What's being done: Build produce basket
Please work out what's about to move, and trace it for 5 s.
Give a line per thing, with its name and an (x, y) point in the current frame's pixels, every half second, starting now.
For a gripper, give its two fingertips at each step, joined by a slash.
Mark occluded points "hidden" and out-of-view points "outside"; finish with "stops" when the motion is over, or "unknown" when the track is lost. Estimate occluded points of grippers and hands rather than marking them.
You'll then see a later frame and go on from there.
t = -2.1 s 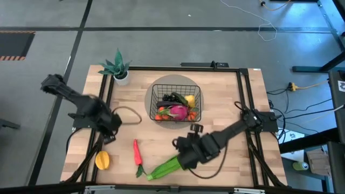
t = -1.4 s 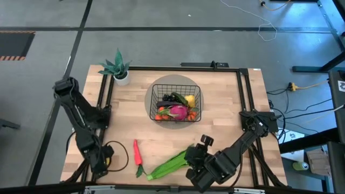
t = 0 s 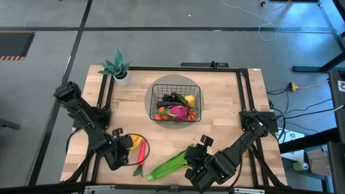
yellow starfruit: (134, 142) (135, 140) (135, 141) (135, 141) (135, 141) (135, 141) (135, 141) (137, 142) (147, 140) (158, 121) (164, 102)
robot's left gripper: (130, 144)/(131, 149) (134, 137)/(136, 143) (133, 138)/(136, 143) (134, 138)/(136, 143) (133, 138)/(136, 143) (134, 138)/(136, 142) (134, 139)/(136, 141) (135, 139)/(136, 140) (147, 145)/(147, 145) (158, 120)/(158, 120) (164, 102)/(164, 103)
robot's right gripper: (188, 155)/(191, 149) (188, 155)/(191, 149) (188, 156)/(190, 150) (178, 155)/(181, 150) (178, 156)/(181, 151) (177, 157)/(180, 152) (177, 157)/(181, 152) (178, 158)/(181, 153) (178, 159)/(181, 153) (178, 159)/(181, 154) (182, 154)/(185, 149)

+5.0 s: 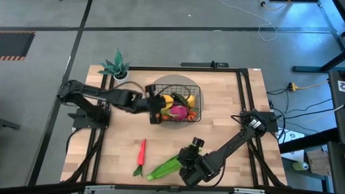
red carrot with green leaves: (141, 158) (141, 158) (141, 158) (141, 158) (141, 158) (141, 157) (141, 156) (141, 155) (141, 151) stops
robot's left gripper: (164, 102)/(164, 103) (163, 91)/(164, 96) (149, 107)/(150, 111) (142, 136)/(143, 140) (141, 161)/(141, 165) (142, 162)/(142, 166) (141, 168)/(141, 173) (138, 165)/(137, 169) (134, 151)/(134, 156) (136, 151)/(136, 155) (140, 147)/(140, 151)

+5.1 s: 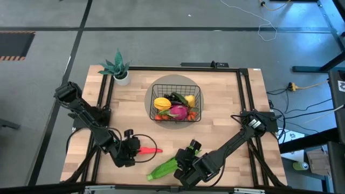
red carrot with green leaves: (142, 150) (142, 151) (143, 153) (143, 154) (145, 149) (159, 116) (164, 91) stops
robot's left gripper: (141, 147)/(141, 151) (150, 147)/(150, 154) (150, 149)/(150, 155) (151, 154)/(151, 157) (153, 148)/(152, 151) (164, 112)/(164, 116) (171, 91)/(171, 94) (171, 90)/(170, 92) (171, 89)/(171, 92) (171, 89)/(171, 92) (170, 85)/(171, 91)
robot's right gripper: (177, 158)/(180, 152) (177, 157)/(180, 152) (177, 157)/(180, 152) (177, 157)/(180, 152) (177, 158)/(180, 152) (180, 164)/(183, 158) (184, 171)/(186, 165) (183, 169)/(186, 163) stops

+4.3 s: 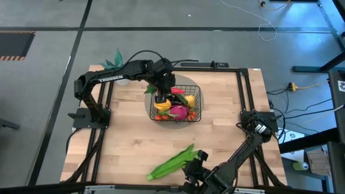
robot's left gripper: (171, 89)/(171, 92) (170, 84)/(170, 89) (171, 86)/(171, 91) (157, 101)/(157, 107) (141, 110)/(140, 116) (127, 117)/(126, 123) (132, 117)/(131, 123) (137, 128)/(136, 135) (146, 136)/(146, 143) stops
robot's right gripper: (182, 168)/(185, 162) (182, 168)/(185, 163) (182, 168)/(185, 163) (182, 169)/(184, 163) (180, 171)/(183, 165) (180, 171)/(183, 165) (179, 169)/(182, 163) (177, 165)/(180, 159) (172, 156)/(175, 151) (168, 141)/(172, 139) (175, 132)/(179, 131)

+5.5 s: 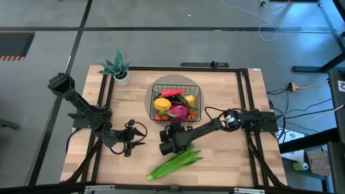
green corn in husk: (174, 164) (174, 164) (174, 164) (174, 164) (174, 164) (174, 164) (174, 164) (173, 164) (173, 163) (175, 160) (184, 154)
robot's right gripper: (172, 127)/(177, 127) (172, 125)/(177, 124) (172, 131)/(176, 130) (166, 158)/(168, 153) (174, 176)/(174, 170) (171, 173)/(170, 168) (170, 172)/(169, 166) (172, 172)/(171, 167) (169, 165)/(169, 164) (169, 160)/(169, 160) (182, 151)/(182, 151)

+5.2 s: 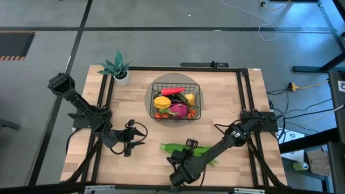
green corn in husk: (188, 152) (183, 145) (181, 124) (182, 111) (183, 98) (180, 100) stops
robot's right gripper: (184, 151)/(184, 151) (181, 146)/(181, 146) (180, 124)/(180, 124) (182, 97)/(182, 97) (181, 92)/(181, 92) (177, 97)/(177, 97) (174, 97)/(174, 97) (175, 97)/(175, 97) (174, 99)/(176, 97) (176, 102)/(179, 98) (176, 90)/(179, 87)

